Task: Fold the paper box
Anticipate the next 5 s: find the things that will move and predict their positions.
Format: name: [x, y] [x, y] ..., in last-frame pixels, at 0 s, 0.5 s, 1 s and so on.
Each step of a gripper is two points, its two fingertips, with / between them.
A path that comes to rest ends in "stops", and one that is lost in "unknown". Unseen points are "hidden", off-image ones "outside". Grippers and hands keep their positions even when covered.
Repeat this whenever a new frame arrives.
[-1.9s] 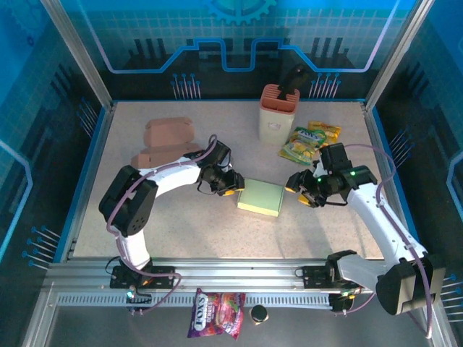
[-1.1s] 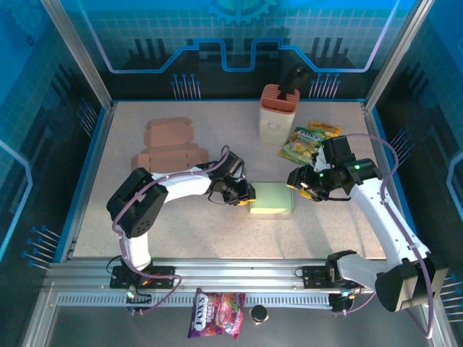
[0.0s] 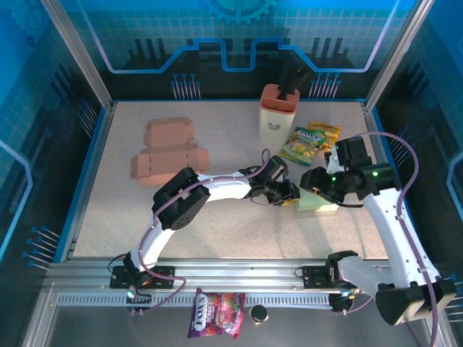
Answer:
pink foldable paper box: [170, 153] [170, 153] [170, 153] [173, 154] [193, 163] [216, 175] [220, 179] stops
robot's left gripper: [293, 201]/[298, 199] [250, 175]/[259, 172] [165, 164]/[170, 160] [168, 173]/[172, 169] [191, 178]/[194, 175] [222, 196]/[224, 193] [219, 186]/[222, 181] [196, 165]/[199, 161] [195, 176]/[199, 173] stops
robot's right gripper: [302, 185]/[314, 192] [301, 181]/[312, 187] [264, 180]/[274, 185] [254, 173]/[263, 179] [253, 175]/[262, 182] [261, 187]/[268, 197] [264, 178]/[268, 188] [262, 179]/[266, 189] [259, 179]/[262, 189] [257, 180]/[259, 188] [259, 183]/[259, 184]

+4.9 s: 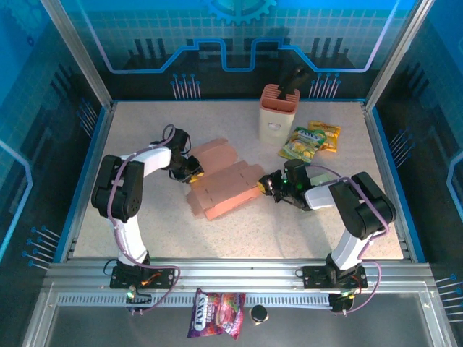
pink foldable paper box: [222, 180] [222, 173] [223, 171] [225, 169] [233, 167] [241, 167] [243, 168] [243, 168] [242, 167] [237, 165] [238, 171]
robot's left gripper: [197, 179]/[201, 175] [222, 183]/[232, 188] [210, 197]/[220, 210] [211, 193]/[212, 195] [217, 194]/[217, 194] [223, 189]/[223, 189] [225, 187]/[225, 187] [226, 187]/[226, 187] [228, 186]/[228, 186] [224, 179]/[235, 187] [201, 142]/[217, 144]
robot's right gripper: [258, 182]/[258, 184] [258, 169]/[258, 169] [259, 167]/[259, 168] [261, 168]/[261, 169] [263, 156]/[267, 165] [263, 162]/[270, 173] [252, 174]/[258, 188] [250, 177]/[252, 182] [250, 172]/[252, 177] [251, 172]/[251, 172] [252, 159]/[252, 159]

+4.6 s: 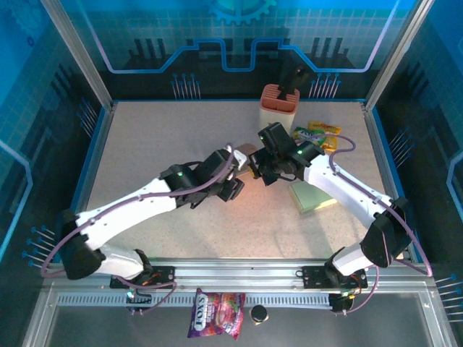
pink foldable paper box: [236, 165] [239, 172] [242, 179] [242, 184] [238, 182] [237, 184] [237, 187] [238, 189] [240, 190] stops
robot's left gripper: [223, 173]/[237, 183] [197, 142]/[212, 143] [197, 148]/[208, 144] [199, 159]/[208, 153] [209, 166]/[217, 158] [213, 164]/[221, 156] [183, 175]/[190, 167] [183, 187]/[189, 182] [187, 190]/[194, 187] [200, 191]/[208, 190] [204, 193]/[213, 194]
robot's right gripper: [251, 170]/[251, 171] [254, 157]/[254, 158] [254, 152]/[254, 153] [233, 154]/[233, 155] [229, 152]/[229, 153] [229, 156]/[229, 157] [228, 157]/[228, 157] [226, 164]/[226, 164] stops

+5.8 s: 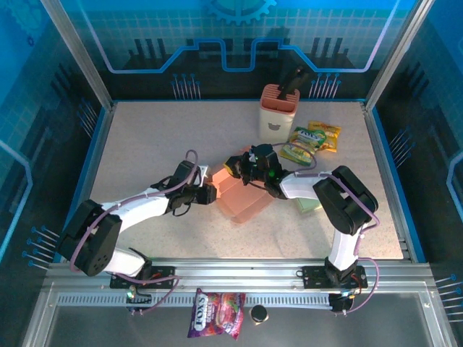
pink foldable paper box: [240, 187] [242, 188] [243, 188] [243, 189] [243, 188] [240, 189] [238, 188] [237, 179] [235, 164] [237, 156] [237, 154]
robot's left gripper: [208, 193]/[215, 194] [210, 191]/[215, 192] [213, 191]/[218, 192] [212, 192]/[218, 193] [213, 190]/[218, 190] [215, 187]/[215, 187] [215, 182]/[215, 182] [208, 174]/[208, 174] [208, 162]/[208, 162] [213, 163]/[213, 163] [214, 163]/[214, 163]
robot's right gripper: [225, 164]/[225, 164] [226, 166]/[226, 167] [226, 167]/[226, 167] [225, 170]/[225, 170] [226, 169]/[226, 169] [227, 167]/[227, 167] [230, 166]/[234, 174] [262, 142]/[270, 154] [286, 130]/[295, 141] [280, 135]/[286, 143] [266, 133]/[271, 142]

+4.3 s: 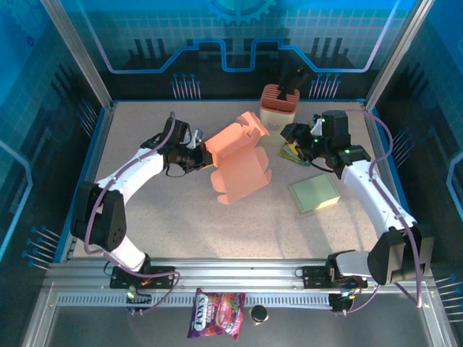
pink foldable paper box: [237, 157] [237, 155] [237, 153] [238, 156] [238, 159] [238, 162] [236, 164] [236, 166] [237, 173] [237, 179] [236, 186]
robot's left gripper: [213, 163]/[213, 163] [214, 163]/[214, 163] [214, 163]/[215, 163] [216, 160]/[216, 160] [217, 163]/[217, 163] [217, 163]/[217, 163] [217, 162]/[217, 162] [216, 163]/[216, 163] [215, 165]/[216, 165] [215, 174]/[215, 174] [210, 191]/[210, 191]
robot's right gripper: [281, 134]/[289, 144] [268, 136]/[274, 145] [264, 135]/[269, 144] [280, 116]/[286, 122] [265, 128]/[269, 131] [259, 134]/[262, 135] [251, 138]/[255, 137] [247, 142]/[254, 139] [254, 141]/[255, 140] [253, 151]/[253, 151] [250, 174]/[250, 174]

